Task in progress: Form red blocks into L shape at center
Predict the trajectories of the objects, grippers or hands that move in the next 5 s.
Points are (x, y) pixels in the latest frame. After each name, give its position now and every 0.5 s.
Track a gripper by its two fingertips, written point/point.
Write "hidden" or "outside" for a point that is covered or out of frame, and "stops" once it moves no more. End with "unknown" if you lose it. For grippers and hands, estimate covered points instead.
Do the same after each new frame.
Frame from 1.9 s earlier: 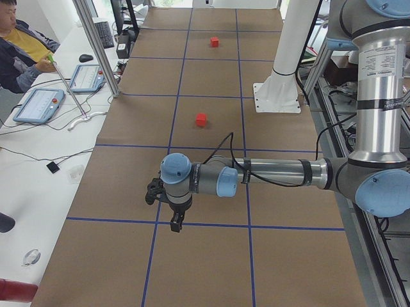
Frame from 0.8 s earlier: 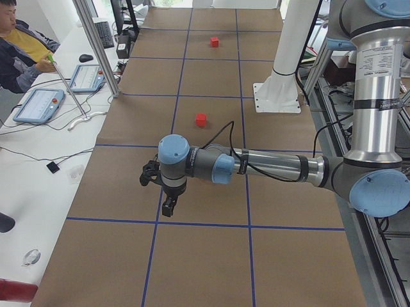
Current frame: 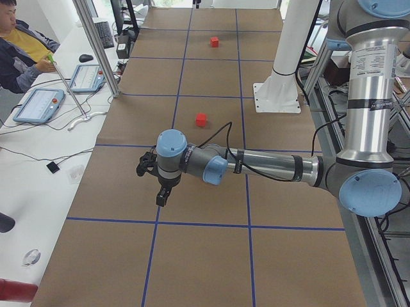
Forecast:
red block: (215, 42) (215, 42) (215, 42) (215, 42) (215, 42) (212, 43) (207, 48) (204, 61) (202, 72) (205, 81) (207, 91)
robot's left gripper: (163, 203)/(173, 184) (169, 202)/(178, 183) (170, 198)/(179, 180) (172, 195)/(180, 176) stops
robot's right gripper: (197, 9)/(194, 5) (203, 24)/(200, 19) (211, 37)/(208, 32) (214, 41)/(212, 35) (215, 42)/(213, 36) (214, 43)/(212, 40) (205, 47)/(203, 43) (199, 58)/(198, 55) (201, 77)/(201, 73) (205, 91)/(205, 86) (207, 95)/(208, 89)

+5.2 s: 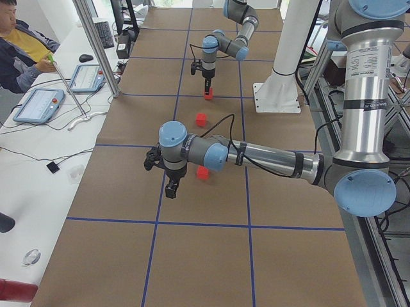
robot's left gripper: (173, 196)/(181, 177) (173, 196)/(181, 177) (173, 196)/(181, 177) (173, 196)/(181, 177) (167, 195)/(176, 177) (143, 179)/(155, 163) (136, 164)/(149, 150) (162, 134)/(170, 121) (184, 121)/(188, 108) (193, 119)/(197, 107) (194, 122)/(200, 111)
robot's right gripper: (207, 95)/(208, 89) (207, 95)/(208, 89) (207, 95)/(208, 90) (207, 96)/(208, 88) (201, 88)/(203, 79) (189, 58)/(191, 50) (181, 27)/(180, 21) (191, 7)/(189, 1) (198, 4)/outside stops

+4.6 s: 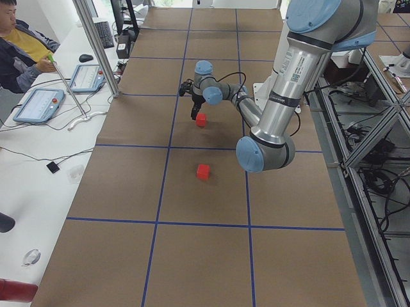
red block: (201, 120) (201, 120) (201, 120) (201, 118) (198, 113) (195, 106) (191, 96) (190, 90) (192, 90) (195, 91) (196, 91)
robot's left gripper: (194, 120)/(199, 109) (195, 122)/(200, 112) (199, 123)/(203, 112) (200, 123)/(204, 112) (201, 120)/(203, 114) (195, 107)/(197, 101) (189, 94)/(190, 89) (193, 93)/(194, 87) (196, 93)/(197, 88) stops

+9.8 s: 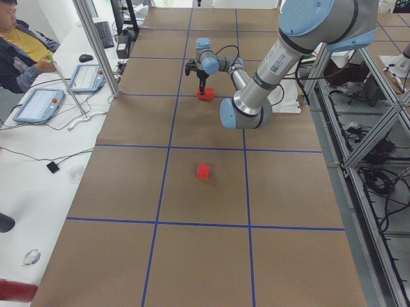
robot's left gripper: (202, 95)/(203, 90) (202, 95)/(203, 90) (202, 96)/(203, 90) (201, 96)/(203, 87) (201, 99)/(205, 89) (194, 126)/(201, 115) (191, 156)/(198, 143) (195, 171)/(200, 156) (195, 178)/(199, 162) (198, 175)/(203, 160) (200, 175)/(205, 161)

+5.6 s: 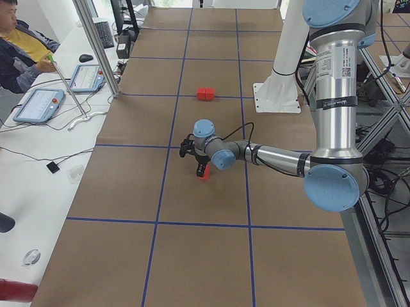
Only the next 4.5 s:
red block: (203, 172) (196, 162) (189, 152) (184, 137) (182, 118) (184, 107) (190, 101) (195, 96) (199, 97) (201, 98)
robot's left gripper: (201, 176)/(205, 164) (200, 174)/(203, 165) (187, 158)/(194, 151) (174, 144)/(183, 141) (173, 120)/(183, 119) (180, 101)/(190, 102) (189, 98)/(198, 99) (192, 95)/(200, 96) (195, 97)/(203, 98) (197, 97)/(206, 98)

